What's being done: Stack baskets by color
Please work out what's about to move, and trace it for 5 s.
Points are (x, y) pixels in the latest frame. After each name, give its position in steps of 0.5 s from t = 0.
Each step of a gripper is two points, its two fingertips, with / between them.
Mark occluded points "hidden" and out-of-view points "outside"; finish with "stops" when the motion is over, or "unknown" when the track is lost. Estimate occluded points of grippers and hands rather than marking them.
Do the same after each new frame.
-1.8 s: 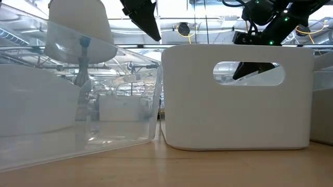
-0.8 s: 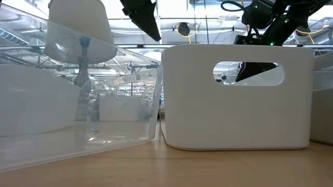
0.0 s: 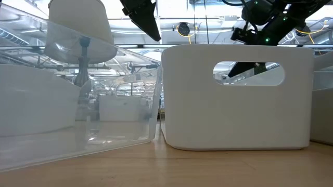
robot's right gripper: (230, 75)/(230, 75) (228, 74)/(228, 74) (228, 73)/(228, 73) (230, 73)/(230, 73) (242, 72)/(241, 74) (244, 99)/(244, 99) (245, 97)/(245, 97) (242, 92)/(242, 92) (241, 62)/(241, 62) (237, 80)/(236, 77) (237, 87)/(236, 85)

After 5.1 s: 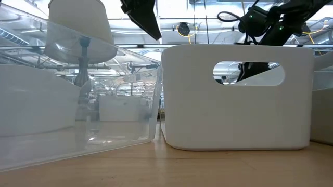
robot's left gripper: (158, 39)/(160, 39) (158, 39)/(160, 39) (158, 39)/(160, 39) (158, 39)/(160, 39) (158, 39)/(160, 39) (159, 39)/(160, 39) (158, 35)/(158, 34) (124, 40)/(123, 37) (75, 24)/(70, 18) outside outside
robot's right gripper: (237, 88)/(236, 86) (235, 92)/(235, 92) (236, 93)/(236, 93) (240, 94)/(239, 94) (238, 93)/(238, 93) (236, 92)/(234, 89) (233, 75)/(230, 71) (229, 40)/(227, 39) (226, 30)/(225, 31) stops

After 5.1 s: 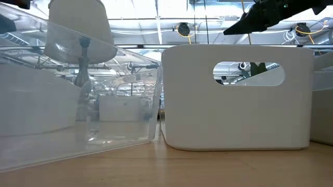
white plastic basket: (29, 99) (70, 69) (111, 38) (127, 44) (131, 41) (136, 38) (140, 35) (145, 26) (150, 18) (154, 27) (156, 25)
robot's left gripper: outside (11, 53)/(11, 53) (61, 16)/(60, 16) (78, 21)/(76, 22) (78, 20)/(76, 20) (106, 14)/(96, 18) (111, 4)/(94, 16) outside/(86, 13) outside outside (157, 16)/(157, 16)
robot's right gripper: (227, 31)/(225, 32) (224, 31)/(221, 32) outside (197, 4)/outside (194, 30)/(186, 25) (191, 32)/(191, 31) (188, 30)/(188, 30) (193, 19)/(193, 19) (194, 11)/(194, 11) (191, 16)/(191, 16) (191, 17)/(191, 17)

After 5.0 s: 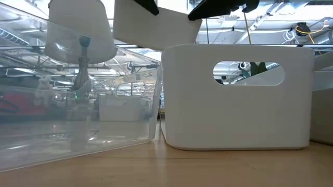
white plastic basket: (156, 25) (156, 23) (159, 21) (162, 18) (168, 19) (177, 23) (186, 32) (188, 34) (188, 38) (187, 44) (189, 45)
robot's left gripper: (157, 16)/(157, 16) (156, 16)/(156, 16) (148, 7)/(147, 7) (146, 4)/(146, 4) (149, 6)/(148, 7) (157, 0)/(155, 5) outside outside (177, 9)/(179, 11) (179, 25)/(180, 27) (179, 28)/(179, 29)
robot's right gripper: (191, 17)/(191, 17) (192, 14)/(191, 14) outside (219, 12)/(211, 5) (217, 13)/(216, 12) (214, 13)/(214, 13) (208, 23)/(208, 23) (202, 22)/(202, 22) (196, 22)/(196, 22) (198, 30)/(198, 30) (198, 30)/(198, 30)

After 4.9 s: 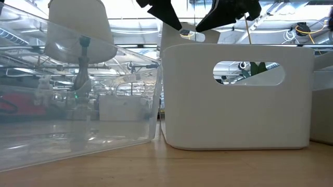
white plastic basket: (189, 45) (187, 46) (168, 52) (157, 53) (143, 70) (132, 77) (128, 85) (126, 90) (123, 95) (124, 96) (123, 98)
robot's left gripper: (179, 28)/(180, 29) (175, 34)/(175, 34) (155, 46)/(155, 46) (142, 33)/(142, 33) (129, 61)/(129, 61) (116, 65)/(116, 65) (113, 68)/(113, 68) (111, 76)/(110, 76) (110, 81)/(110, 81) (114, 77)/(114, 77) (115, 78)/(113, 78)
robot's right gripper: (198, 30)/(198, 30) (199, 27)/(197, 27) outside outside outside outside outside outside stops

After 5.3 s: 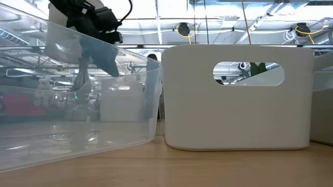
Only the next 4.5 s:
white plastic basket: (327, 99) (327, 99) (327, 99) (327, 99) (327, 99) (327, 99) (327, 99) (327, 99) (320, 77) (306, 45)
robot's left gripper: (118, 76)/(115, 77) (124, 68)/(123, 68) (139, 47)/(139, 47) (134, 22)/(133, 21) outside outside outside outside outside outside
robot's right gripper: outside outside outside outside outside outside outside/(323, 58) (332, 83)/(328, 83) (332, 75)/(332, 75) (298, 38)/(298, 38)

